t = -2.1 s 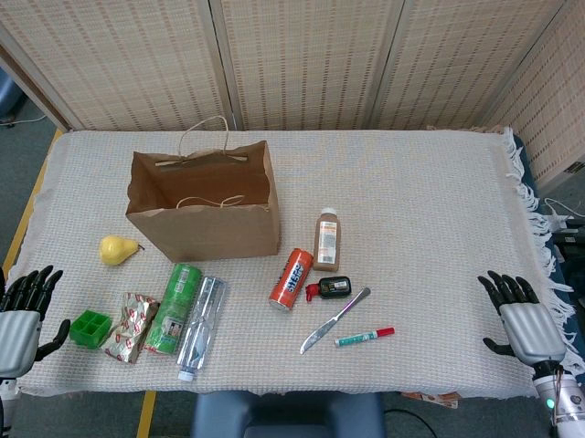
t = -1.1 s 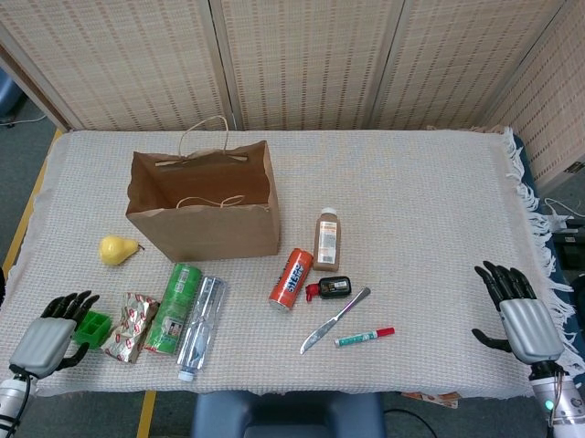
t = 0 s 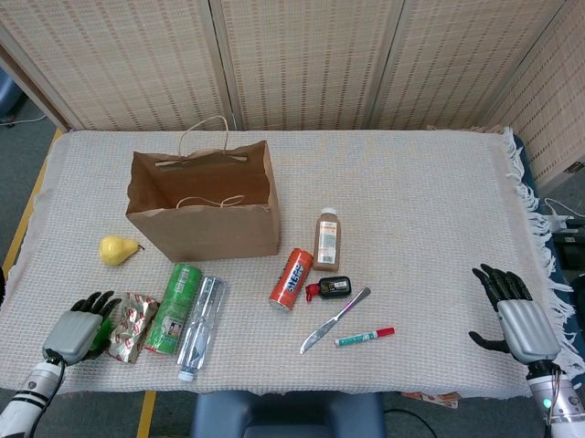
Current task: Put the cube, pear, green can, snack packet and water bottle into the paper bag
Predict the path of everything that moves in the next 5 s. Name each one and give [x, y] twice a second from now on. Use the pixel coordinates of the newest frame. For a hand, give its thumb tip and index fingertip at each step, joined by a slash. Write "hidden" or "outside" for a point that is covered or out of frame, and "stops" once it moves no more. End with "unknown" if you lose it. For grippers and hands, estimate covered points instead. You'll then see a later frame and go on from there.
green plastic cube block: [95, 331] [91, 331] [80, 312] [59, 264] [77, 203] [162, 169] [199, 176] [207, 190] hidden hidden hidden
left robot hand: [109, 341]/[120, 300] [103, 340]/[109, 309] [94, 318]/[96, 293] [70, 265]/[67, 243] [84, 200]/[79, 179] [175, 170]/[174, 145] [214, 178]/[214, 150] [216, 193]/[217, 152] [171, 209]/[173, 176] [95, 237]/[101, 223] [117, 269]/[119, 223]

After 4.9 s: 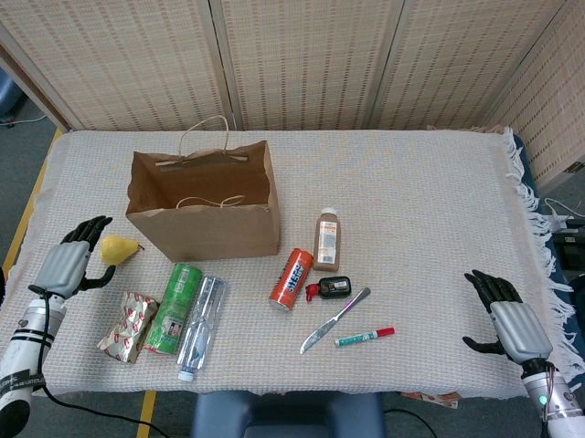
yellow pear: [117, 250] [117, 250] hidden [113, 247] [102, 240] [74, 206] [97, 169] [174, 174] [199, 186] hidden hidden
left robot hand: [113, 266]/[112, 219] [130, 274]/[137, 232] [132, 271]/[141, 234] [122, 266]/[131, 231] [112, 251]/[114, 225] [85, 212]/[77, 189] [104, 176]/[97, 148] [181, 183]/[181, 151] [197, 198]/[199, 159] [154, 208]/[159, 187] [105, 259]/[116, 251]

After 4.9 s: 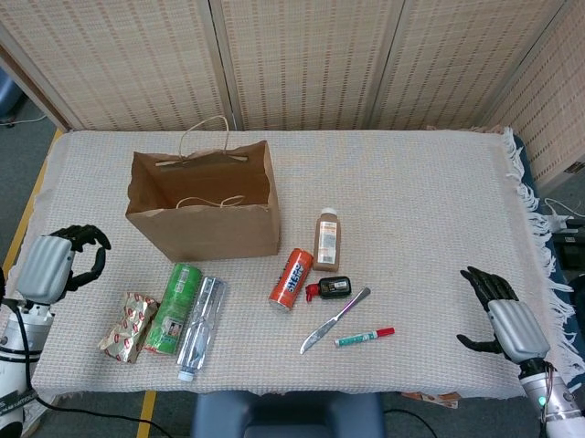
green can with red lid: [174, 309] [174, 309] [174, 309] [174, 309] [177, 309] [176, 309] [175, 309] [167, 308] [123, 277] [79, 243] [75, 183]
left robot hand: [102, 249]/[110, 247] [115, 297]/[141, 264] [144, 312]/[168, 297] [154, 326]/[177, 310] [164, 333]/[189, 319] [170, 327]/[194, 309] [172, 323]/[196, 306] [160, 321]/[185, 306] [115, 297]/[136, 265] [77, 271]/[83, 222] [98, 191]/[79, 158]

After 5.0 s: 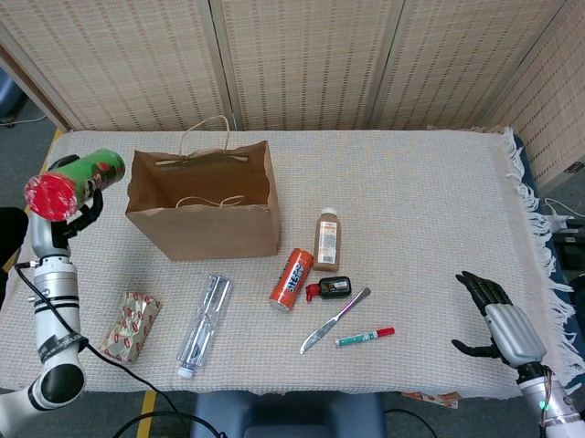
green can with red lid: [75, 183] [152, 181] [208, 189] [218, 186] [210, 198] [205, 201] [207, 207] stops
left robot hand: [98, 191]/[79, 158] [171, 193]/[161, 149] [215, 216]/[218, 160] [227, 209]/[218, 155] [223, 205]/[209, 150] [201, 191]/[200, 150] [135, 205]/[143, 189] [125, 272]/[147, 252] [161, 318]/[194, 298] [159, 326]/[191, 302] [135, 343]/[163, 306]

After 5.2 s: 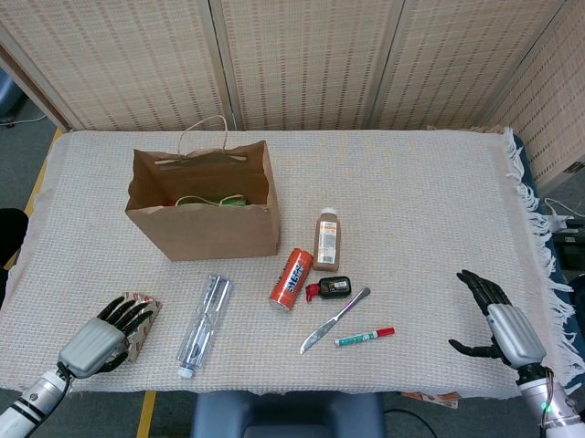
foil snack packet: [130, 328] [130, 327] [133, 323] [131, 319] [118, 308] [78, 264] [54, 179] [153, 171] [193, 187] [228, 202] [233, 204]
left robot hand: [126, 354]/[152, 313] [117, 362]/[142, 320] [129, 350]/[152, 313] [128, 343]/[148, 310] [117, 327]/[130, 298] [81, 284]/[76, 248] [53, 200]/[42, 161] [153, 196]/[154, 151] [195, 201]/[199, 168] [181, 190]/[185, 163] [132, 240]/[138, 216]

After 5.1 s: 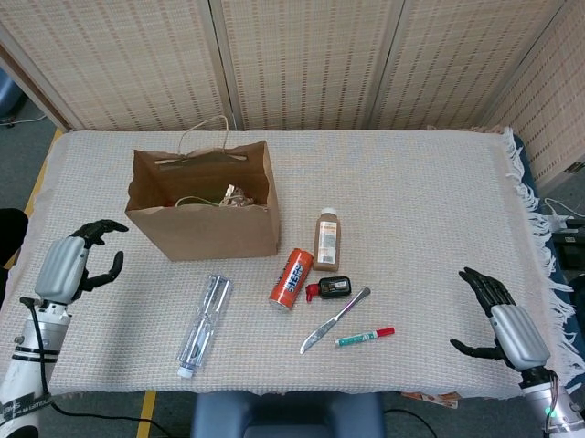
clear water bottle: [205, 324] [205, 324] [205, 324] [207, 322] [215, 322] [220, 321] [218, 316] [214, 315] [209, 318] [204, 320] [201, 322]
left robot hand: [121, 253]/[127, 229] [121, 313]/[155, 289] [172, 349]/[202, 340] [199, 351]/[228, 348] [210, 341]/[241, 339] [213, 334]/[243, 331] [209, 325]/[237, 318] [204, 321]/[230, 310] [199, 323]/[226, 311] [196, 326]/[225, 315] [193, 328]/[223, 318]

